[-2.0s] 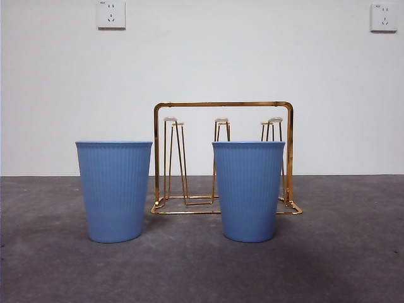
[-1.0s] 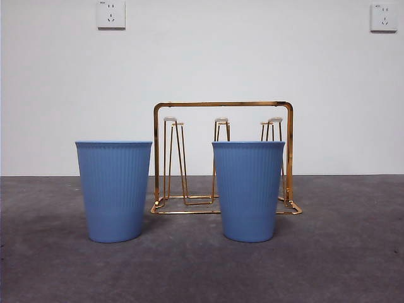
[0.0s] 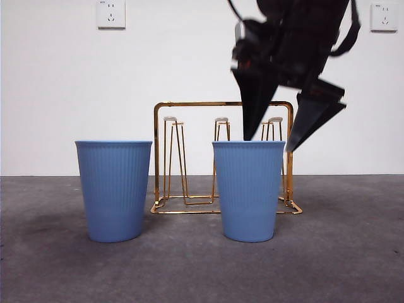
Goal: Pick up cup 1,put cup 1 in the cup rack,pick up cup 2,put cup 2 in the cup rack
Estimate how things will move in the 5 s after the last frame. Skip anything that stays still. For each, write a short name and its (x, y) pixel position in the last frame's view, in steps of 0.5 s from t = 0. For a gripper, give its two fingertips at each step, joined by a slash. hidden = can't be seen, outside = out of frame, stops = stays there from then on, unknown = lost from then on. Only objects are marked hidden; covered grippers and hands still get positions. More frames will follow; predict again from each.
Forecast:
blue ribbed cup: (248, 190) (251, 184) (265, 24) hidden hidden hidden hidden hidden hidden hidden hidden
right gripper: (247, 141)/(288, 151) (275, 162)/(281, 162) outside outside outside outside outside outside outside outside outside

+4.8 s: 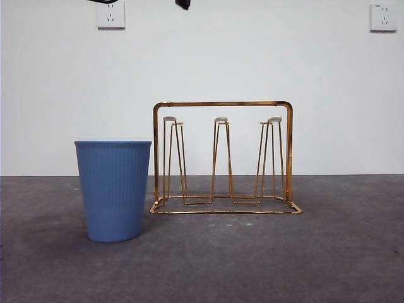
blue ribbed cup: hidden (262, 2) (269, 40) (274, 79) (269, 82) (272, 104) (276, 131) (278, 147) (280, 153) stops
left gripper: outside outside outside (253, 67)/(294, 63) (249, 69)/(287, 66) (252, 90)/(290, 89) (256, 117)/(294, 118) (257, 131)/(296, 132) (258, 137)/(296, 136) (259, 156)/(304, 154) (266, 192)/(321, 188)

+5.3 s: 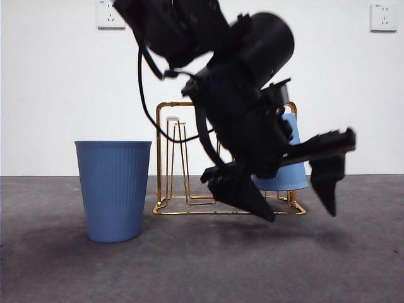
left gripper: (273, 220)/(334, 215) (241, 37)/(315, 3) outside outside outside outside outside outside outside outside outside
right gripper: outside outside (134, 69)/(186, 102) (129, 140)/(167, 160) outside outside outside outside outside outside outside

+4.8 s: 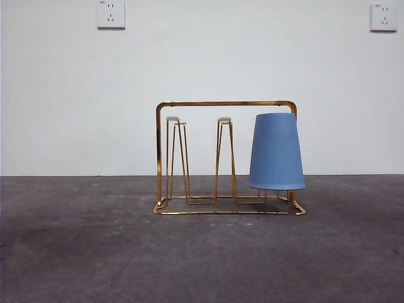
blue ribbed cup: hidden hidden hidden (162, 5) (159, 24) (167, 53) (168, 76) (169, 100) (170, 122) (170, 138) (170, 148)
left gripper: outside outside outside outside (136, 21)/(184, 17) (145, 44)/(191, 41) (148, 65)/(192, 65) (150, 89)/(194, 90) (151, 111)/(196, 113) (151, 125)/(196, 128) (152, 135)/(196, 139)

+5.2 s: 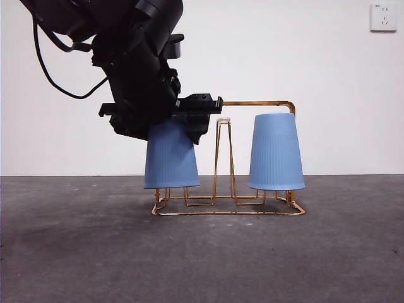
left gripper: (152, 140)/(197, 144) (136, 175)/(189, 177) (115, 221)/(180, 222) (88, 49)/(150, 6) outside outside outside outside outside outside outside

